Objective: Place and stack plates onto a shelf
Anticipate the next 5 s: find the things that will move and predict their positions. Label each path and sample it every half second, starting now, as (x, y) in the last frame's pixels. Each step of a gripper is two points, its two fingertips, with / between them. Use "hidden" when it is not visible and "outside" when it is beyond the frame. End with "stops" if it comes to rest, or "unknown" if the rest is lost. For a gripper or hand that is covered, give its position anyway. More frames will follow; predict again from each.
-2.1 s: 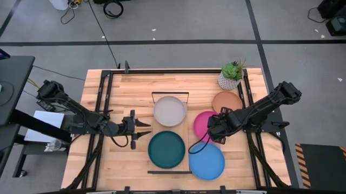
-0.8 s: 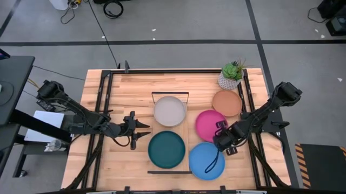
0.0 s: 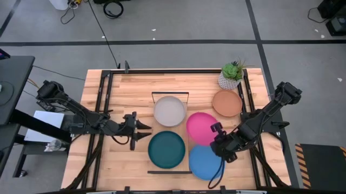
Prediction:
pink plate: (203, 129) (189, 142) (177, 150) (170, 148) stops
blue plate: (207, 161) (207, 161) (207, 161) (207, 161) (207, 161) (207, 161) (207, 161) (207, 161) (209, 159) (214, 154) (201, 140)
robot's left gripper: (152, 128)/(152, 133) (147, 135)/(147, 140) (144, 138)/(144, 144) (146, 137)/(147, 143) (146, 144)/(146, 150) (145, 145)/(145, 151) (149, 144)/(150, 150) (150, 145)/(150, 151) (147, 151)/(146, 157) (149, 154)/(148, 160) (152, 149)/(152, 156)
robot's right gripper: (214, 144)/(214, 144) (205, 155)/(204, 155) (195, 160)/(195, 160) (188, 157)/(188, 157) (186, 155)/(183, 153) (187, 151)/(185, 148) (197, 146)/(194, 142) (206, 144)/(204, 140) (207, 145)/(206, 141) (212, 137)/(212, 137) (204, 121)/(204, 121)

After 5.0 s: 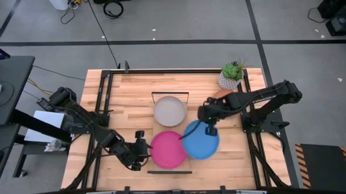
blue plate: (201, 140) (178, 144) (169, 147) stops
terracotta plate: (227, 103) (227, 103) (227, 103) (227, 103) (227, 103) (226, 104) (223, 106) (221, 109) (212, 117) (195, 131) (180, 127)
robot's left gripper: (152, 149)/(152, 156) (154, 141)/(154, 148) (149, 141)/(148, 148) (149, 143)/(148, 150) (148, 144)/(148, 151) (148, 143)/(149, 150) (148, 142)/(149, 149) (147, 144)/(147, 151) (149, 146)/(149, 153) (149, 146)/(150, 154) (151, 148)/(151, 156)
robot's right gripper: (204, 121)/(204, 121) (180, 124)/(180, 124) (171, 129)/(171, 127) (186, 124)/(185, 120) (208, 128)/(208, 123) (218, 116)/(220, 112) (219, 113)/(220, 110) (217, 115)/(217, 114) (216, 130)/(216, 130) (207, 147)/(207, 147) (193, 140)/(193, 140)

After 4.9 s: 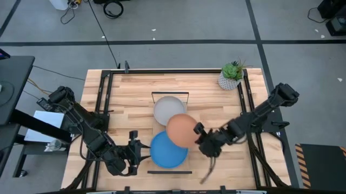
terracotta plate: (183, 130) (170, 113) stops
robot's left gripper: (151, 148)/(151, 156) (151, 150)/(150, 158) (147, 145)/(147, 153) (147, 143)/(147, 151) (137, 128)/(137, 135) (133, 121)/(133, 127) (132, 123)/(132, 124) stops
robot's right gripper: (196, 144)/(196, 143) (181, 126)/(181, 126) (178, 124)/(176, 121) (187, 122)/(186, 118) (197, 119)/(196, 115) (208, 105)/(208, 101) (212, 99)/(212, 96) (216, 92)/(216, 90) stops

